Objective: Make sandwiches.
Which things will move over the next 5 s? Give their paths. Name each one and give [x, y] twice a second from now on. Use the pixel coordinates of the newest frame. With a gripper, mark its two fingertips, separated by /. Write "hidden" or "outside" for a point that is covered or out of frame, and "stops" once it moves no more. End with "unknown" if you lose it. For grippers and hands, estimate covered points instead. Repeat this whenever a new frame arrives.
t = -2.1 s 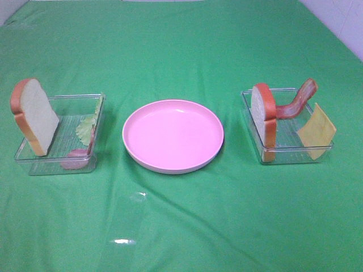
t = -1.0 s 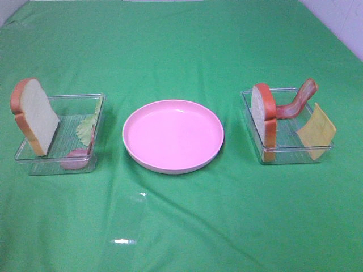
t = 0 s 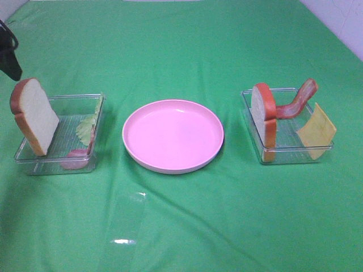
white bread slice: [35, 117] [35, 117] [35, 114] [35, 110] [35, 106] [35, 48] [122, 40] [180, 77] [192, 104] [189, 112] [186, 119]
left gripper: [0, 85]/[18, 80] [0, 113]/[46, 106] [5, 113]/[47, 107] [10, 106]/[42, 101] [16, 100]/[36, 94] [11, 36]/[30, 30] [102, 32]/[118, 24] [165, 71]/[179, 64] [178, 101]/[194, 92] [171, 107]/[195, 96] [163, 113]/[196, 100]

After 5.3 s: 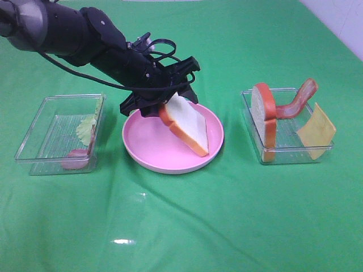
white bread slice: [184, 124] [179, 125] [171, 131] [166, 135] stops
green lettuce leaf: [90, 124] [90, 124] [90, 124] [90, 124] [90, 124] [90, 124] [90, 124] [90, 124] [91, 120] [93, 117] [97, 111]
left gripper: [159, 117]/[197, 103] [148, 121]/[204, 101] [123, 87]/[180, 83] [96, 70]/[152, 73] [76, 72]/[131, 75] [62, 84]/[115, 85] [70, 108]/[122, 107] [76, 112]/[123, 111] [83, 108]/[116, 107] [90, 103]/[108, 103] [99, 96]/[103, 96]

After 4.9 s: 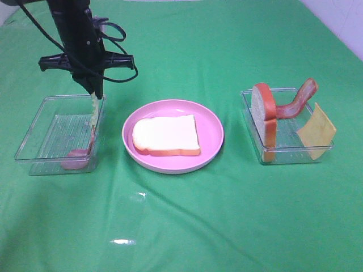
green lettuce leaf: [94, 113] [119, 95] [143, 76] [165, 105] [184, 130] [182, 133] stops
left gripper: [96, 98]/[100, 99] [118, 81]/[123, 82] [141, 65]/[145, 65] [157, 93]/[162, 93] [169, 118]/[178, 118] [151, 115]/[193, 117] [139, 97]/[186, 101] [127, 79]/[178, 84] [105, 60]/[161, 67] [82, 58]/[142, 66] [62, 97]/[126, 104]

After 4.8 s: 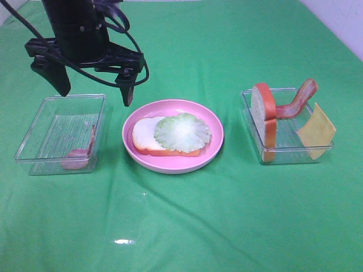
bacon strip: [81, 153] [81, 153] [81, 153] [81, 153] [81, 153] [81, 153] [81, 153] [82, 153] [82, 152] [83, 150] [84, 146]
left gripper: [65, 96]/[127, 106] [58, 99]/[124, 101] [64, 120]/[127, 121] [72, 140]/[130, 143] [73, 142]/[124, 144] [75, 143]/[118, 146] [81, 144]/[110, 147] [89, 144]/[101, 146] [91, 142]/[99, 142] [91, 135]/[98, 136] [91, 127]/[96, 127]

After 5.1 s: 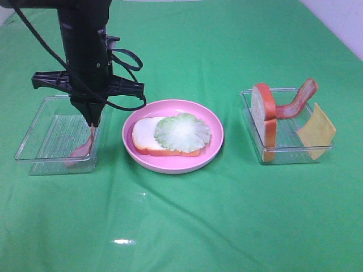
bacon strip: [85, 146] [111, 92] [168, 58] [201, 97] [182, 112] [167, 123] [166, 123] [164, 123] [160, 126] stops
left gripper: [91, 126]/[96, 126] [112, 70]/[117, 71] [164, 32]/[170, 31] [196, 75]/[201, 73] [173, 97]/[178, 96] [154, 113]/[158, 113] [151, 110]/[156, 109] [144, 107]/[159, 107] [128, 105]/[177, 109] [119, 70]/[171, 76] outside

